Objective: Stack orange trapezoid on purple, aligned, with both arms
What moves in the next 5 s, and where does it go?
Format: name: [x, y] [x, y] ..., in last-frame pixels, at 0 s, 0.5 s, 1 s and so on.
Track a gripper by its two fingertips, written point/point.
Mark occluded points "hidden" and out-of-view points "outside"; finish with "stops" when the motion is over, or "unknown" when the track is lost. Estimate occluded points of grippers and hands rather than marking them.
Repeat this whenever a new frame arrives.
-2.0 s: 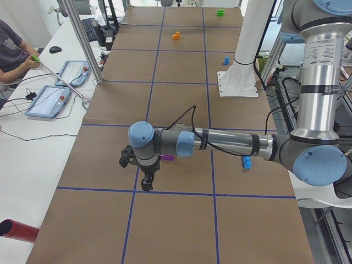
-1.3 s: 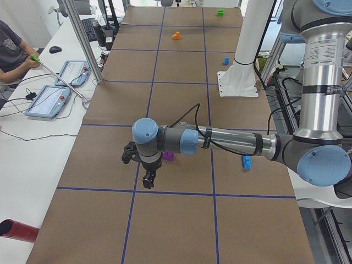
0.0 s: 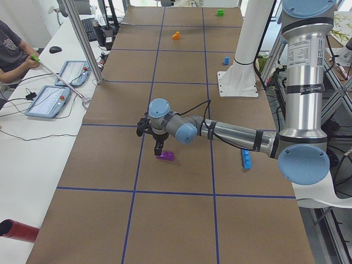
purple trapezoid block: [166, 156] [166, 156] [166, 156] [165, 155] [164, 142] [163, 130] [162, 114] [161, 86] [160, 84] [160, 82] [159, 81]
robot's left gripper: [160, 154]/[164, 139] [166, 157]/[170, 143] [168, 163]/[171, 149] [168, 162]/[171, 150] [169, 159]/[171, 154] [171, 145]/[172, 141] [164, 112]/[165, 107] [163, 88]/[166, 85] [163, 78]/[165, 75] [160, 82]/[163, 79] [158, 83]/[165, 77]

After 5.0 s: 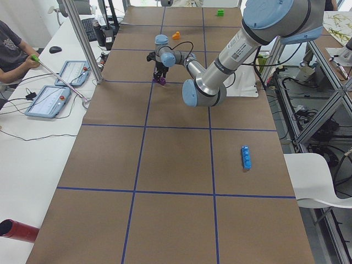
orange trapezoid block: [176, 36] [176, 36] hidden hidden hidden [176, 36] [175, 35] [171, 34] [167, 32] [164, 35] [161, 49]
robot's left gripper: [159, 83]/[165, 78] [152, 77]/[159, 70] [146, 68]/[153, 60] [144, 81]/[152, 72] [143, 86]/[152, 78] [143, 88]/[152, 79] [143, 88]/[152, 80] [143, 88]/[152, 80] [137, 99]/[147, 91] [133, 122]/[144, 113] [136, 132]/[148, 123]
robot's right gripper: [170, 5]/[171, 1] [169, 7]/[169, 4] [169, 21]/[169, 16] [175, 30]/[175, 26] [178, 36]/[177, 31] [177, 39]/[177, 34] [177, 39]/[177, 35] [177, 38]/[177, 36] [172, 34]/[173, 32] [163, 39]/[164, 37] [156, 56]/[159, 54]

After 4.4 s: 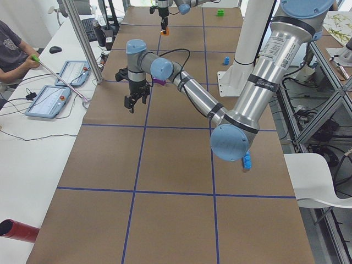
orange trapezoid block: [164, 32] [161, 46] [158, 60] [157, 70] [158, 71] stops
robot's left gripper: [132, 116]/[144, 108] [136, 131]/[147, 121] [137, 135]/[148, 125] stops
robot's right gripper: [164, 36]/[165, 35] [158, 52]/[160, 50] [152, 67]/[155, 64] [156, 73]/[159, 71] [158, 75]/[160, 73] stops

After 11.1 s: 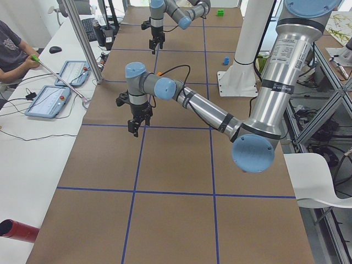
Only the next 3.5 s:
robot's left gripper: [136, 135]/[147, 125] [135, 133]/[146, 122] [137, 145]/[148, 133] [144, 161]/[155, 147] [152, 173]/[162, 156] [154, 186]/[163, 168] stops
robot's right gripper: [154, 48]/[160, 43] [157, 26]/[159, 21] [165, 15]/[165, 9] [170, 11]/[170, 6] [174, 8]/[174, 3] [177, 6]/[177, 2] stops

